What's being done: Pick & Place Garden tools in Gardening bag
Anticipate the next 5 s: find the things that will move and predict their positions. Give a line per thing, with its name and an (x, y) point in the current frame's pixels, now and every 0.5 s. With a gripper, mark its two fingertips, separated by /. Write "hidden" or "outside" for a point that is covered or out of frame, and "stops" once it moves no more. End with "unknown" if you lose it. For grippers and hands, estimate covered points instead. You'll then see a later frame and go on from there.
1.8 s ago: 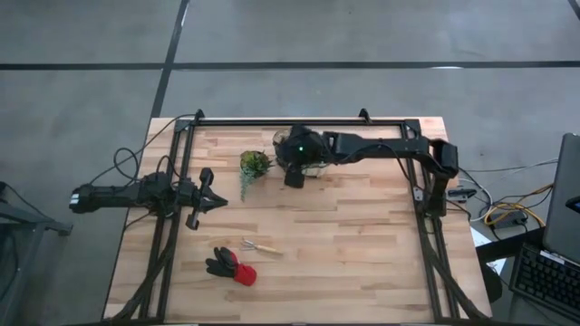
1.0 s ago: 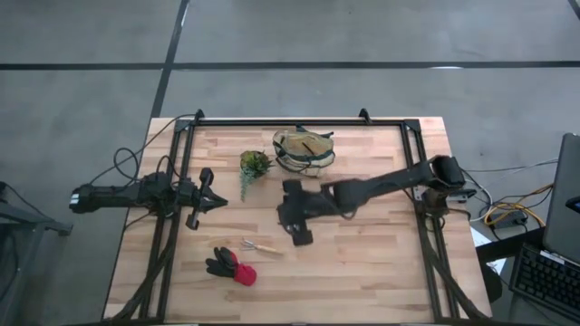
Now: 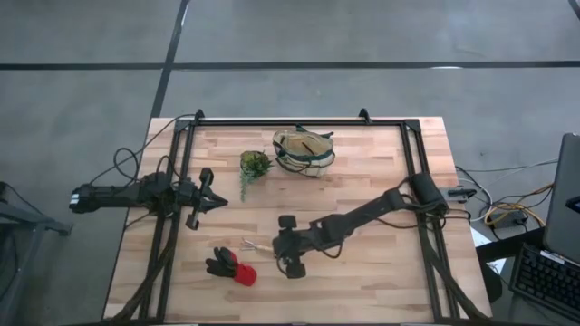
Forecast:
hand rake with wooden handle: (261, 247) (261, 247) (261, 247) (261, 250) (262, 252) (262, 253) (263, 251) (275, 228) (284, 200) (290, 166) (289, 165)
right gripper: (276, 257)/(275, 243) (276, 258)/(275, 244) (276, 258)/(275, 245) (276, 257)/(275, 247) (276, 255)/(275, 249) (277, 254)/(276, 249) (278, 252)/(277, 247) (289, 232)/(289, 227) (299, 206)/(300, 201) (306, 174)/(308, 170) (306, 172)/(308, 167)

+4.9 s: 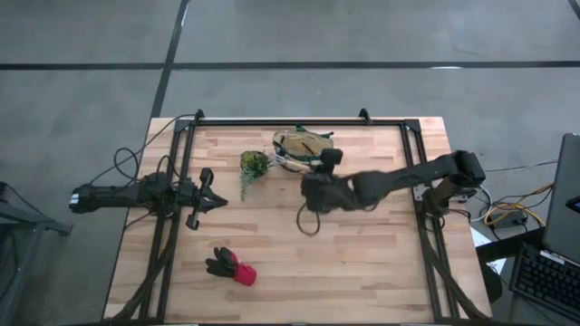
hand rake with wooden handle: (290, 165) (286, 164) (283, 166) (280, 170) (279, 171) (275, 169) (265, 163) (251, 155) (270, 144) (297, 134) (318, 124)
right gripper: (307, 172)/(309, 168) (303, 170)/(304, 165) (299, 171)/(301, 165) (298, 174)/(300, 168) (297, 175)/(299, 169) (293, 173)/(295, 167) (282, 168)/(284, 163) (268, 162)/(270, 156) (283, 155)/(286, 148) (305, 147)/(310, 140) (323, 140)/(328, 133)

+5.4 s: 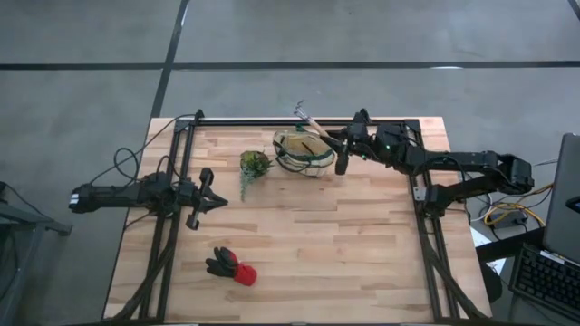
hand rake with wooden handle: (312, 121) (314, 119) (307, 124) (305, 136) (302, 145) (302, 147) hidden hidden hidden hidden hidden
right gripper: (320, 138)/(325, 130) (324, 133)/(330, 127) (319, 135)/(324, 129) (316, 145)/(319, 139) (313, 152)/(316, 145) (308, 157)/(314, 142) (313, 154)/(319, 137) (314, 172)/(317, 154) (300, 208)/(299, 189) (278, 245)/(275, 228) (256, 273)/(252, 256)

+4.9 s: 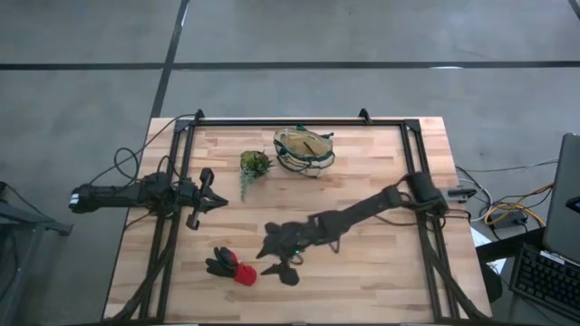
right gripper: (260, 274)/(256, 258) (252, 278)/(246, 263) (246, 285)/(241, 269) (248, 285)/(243, 272) (248, 285)/(244, 273) (248, 284)/(244, 273) (248, 283)/(244, 272) stops

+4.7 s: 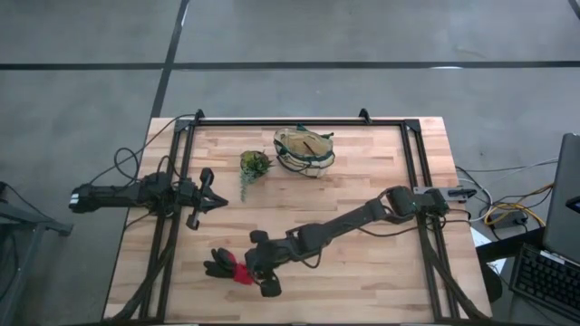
red and black glove: (229, 268) (229, 268) (230, 267) (230, 267) (232, 265) (237, 261) (247, 242) (261, 216) (273, 190) (286, 165) (295, 141)
right gripper: (249, 283)/(244, 267) (249, 283)/(244, 268) (248, 281)/(244, 269) (247, 277)/(245, 271) (248, 273)/(247, 270) (252, 268)/(251, 265) (262, 250)/(262, 247) (275, 226)/(275, 222) (287, 202)/(289, 198) (299, 177)/(302, 175) (309, 154)/(312, 150)

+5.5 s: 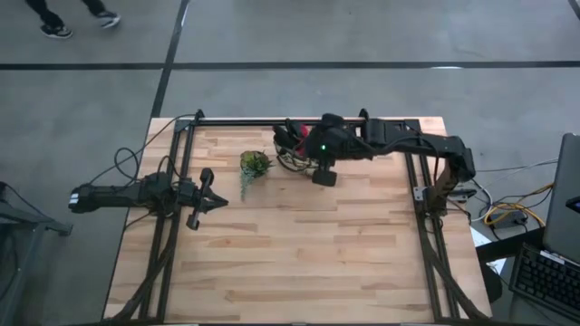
red and black glove: (296, 139) (299, 158) (302, 177) (305, 197) (300, 157) (296, 128) (296, 136) (296, 144) (302, 145) (299, 137) (301, 141)
right gripper: (309, 147)/(312, 143) (314, 160)/(317, 157) (320, 173)/(323, 171) (325, 186)/(329, 185) (317, 159)/(320, 157) (310, 139)/(313, 135) (308, 146)/(311, 142) (305, 153)/(308, 149) (307, 157)/(310, 152) (304, 147)/(307, 143) (306, 152)/(309, 148)

